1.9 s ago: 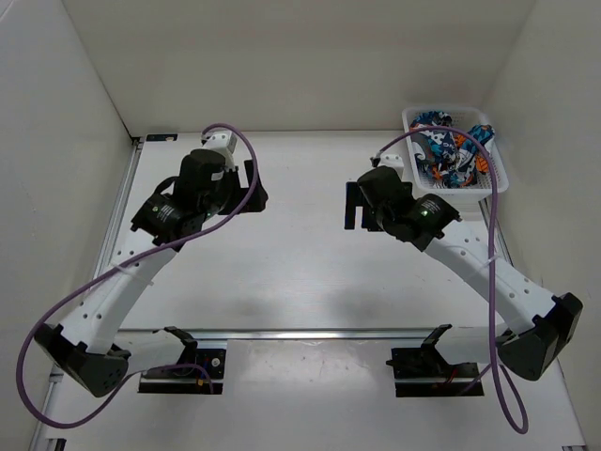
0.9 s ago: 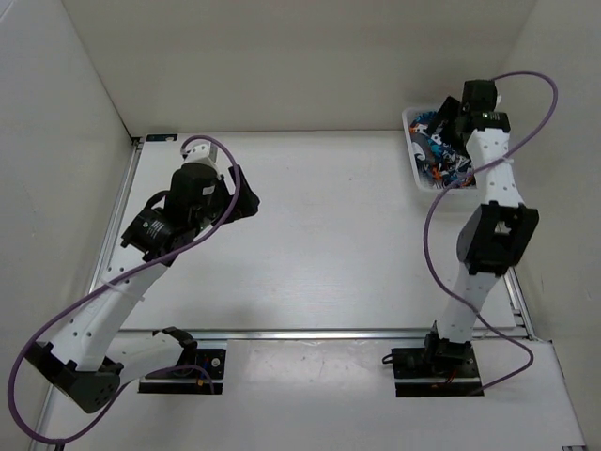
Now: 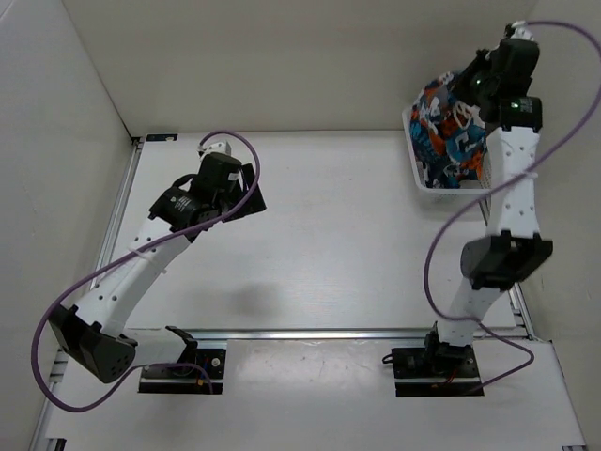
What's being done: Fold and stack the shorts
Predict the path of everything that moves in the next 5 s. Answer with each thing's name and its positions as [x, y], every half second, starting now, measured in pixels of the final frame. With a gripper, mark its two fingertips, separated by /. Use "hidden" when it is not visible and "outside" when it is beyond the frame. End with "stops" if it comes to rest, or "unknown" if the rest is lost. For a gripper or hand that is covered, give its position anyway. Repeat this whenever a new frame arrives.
patterned blue and orange shorts: [450, 132] [360, 152] [311, 225] [303, 234] [304, 229] [325, 204] [339, 207] [338, 231] [339, 234] [328, 233] [305, 233]
robot's left gripper: [229, 211]/[261, 201] [171, 184]/[206, 167] [205, 208]/[237, 199] [239, 309]/[270, 303] [257, 279]/[257, 279] [246, 188]/[246, 188] [254, 244]/[254, 244] [272, 289]/[294, 289] [289, 288]/[303, 286] [293, 264]/[293, 264] [234, 174]/[246, 169]
robot's right gripper: [450, 83]/[450, 83] [403, 83]/[403, 83] [338, 158]/[369, 161] [358, 238]/[387, 245] [345, 213]/[345, 213] [362, 149]/[362, 149] [360, 145]/[360, 145] [372, 146]/[372, 146] [379, 174]/[379, 174] [388, 198]/[388, 198] [349, 248]/[349, 248]

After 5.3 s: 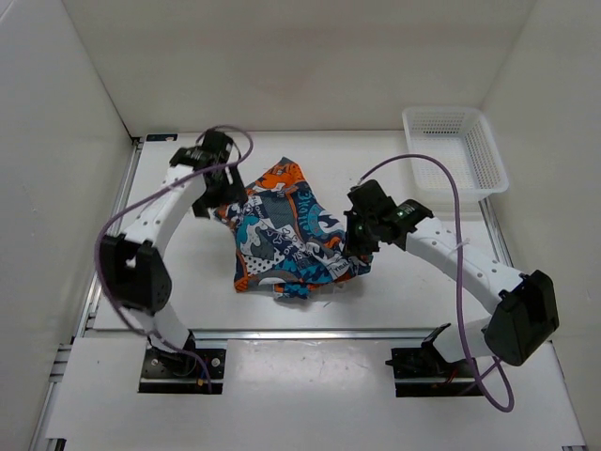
patterned blue and orange shorts: [289, 235] [289, 235] [291, 235] [291, 225] [297, 204] [302, 196] [302, 207] [302, 207] [303, 204] [307, 182] [317, 139]
robot's left gripper: [211, 215]/[239, 206] [230, 300]/[256, 283] [248, 282]/[257, 276] [239, 203]/[239, 203] [199, 99]/[199, 99] [207, 257]/[227, 241] [201, 267]/[224, 247] [217, 275]/[233, 258] [229, 255]/[229, 255] [225, 217]/[225, 217] [162, 110]/[162, 110]
robot's right gripper: [344, 253]/[344, 253] [341, 253]/[341, 253] [341, 251]/[341, 251] [347, 222]/[347, 222] [349, 108]/[349, 108] [363, 268]/[391, 271] [371, 265]/[383, 270] [362, 253]/[385, 270] [359, 249]/[370, 259] [364, 217]/[364, 217] [441, 113]/[441, 113]

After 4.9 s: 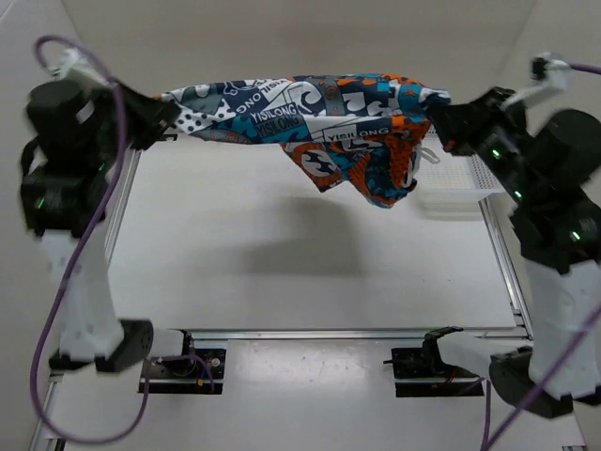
patterned blue and orange shorts: [324, 125] [278, 211] [286, 230] [294, 215] [291, 180] [282, 170] [278, 220] [293, 233] [291, 229] [311, 248] [318, 264]
robot's left gripper: [175, 106]/[175, 106] [124, 144]/[124, 144] [202, 135]/[202, 135] [209, 143]/[209, 143] [187, 109]/[187, 109] [115, 131]/[115, 131] [165, 113]/[165, 113] [210, 157]/[210, 157] [211, 161]/[211, 161] [259, 252]/[259, 252] [252, 301]/[272, 296]
robot's right gripper: [431, 107]/[431, 107] [451, 163]/[451, 163] [378, 179]/[378, 179] [358, 157]/[358, 157] [376, 115]/[376, 115] [428, 149]/[428, 149] [403, 168]/[403, 168] [357, 170]/[357, 170] [362, 173]/[362, 173] [393, 202]/[393, 202] [393, 236]/[423, 245]

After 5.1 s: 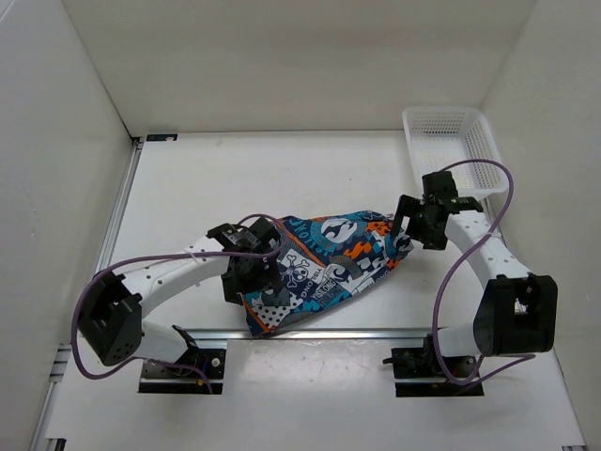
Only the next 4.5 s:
patterned blue and orange shorts: [319, 267] [316, 266] [308, 262] [301, 257] [301, 257] [304, 251] [281, 257] [275, 258] stops
robot's left gripper: [244, 303]/[275, 295] [223, 292]/[249, 278] [237, 262]/[240, 261] [203, 250]/[220, 239] [226, 253]/[226, 253] [238, 254]/[238, 254] [239, 254]/[239, 254] [239, 254]/[239, 254] [199, 227]/[205, 223] [255, 232]/[256, 232]
robot's right gripper: [393, 236]/[423, 246] [384, 238]/[412, 248] [374, 253]/[390, 260] [373, 252]/[402, 262] [378, 258]/[378, 258] [376, 228]/[377, 228] [289, 231]/[290, 231] [256, 245]/[268, 240] [260, 236]/[281, 227] [347, 247]/[351, 247]

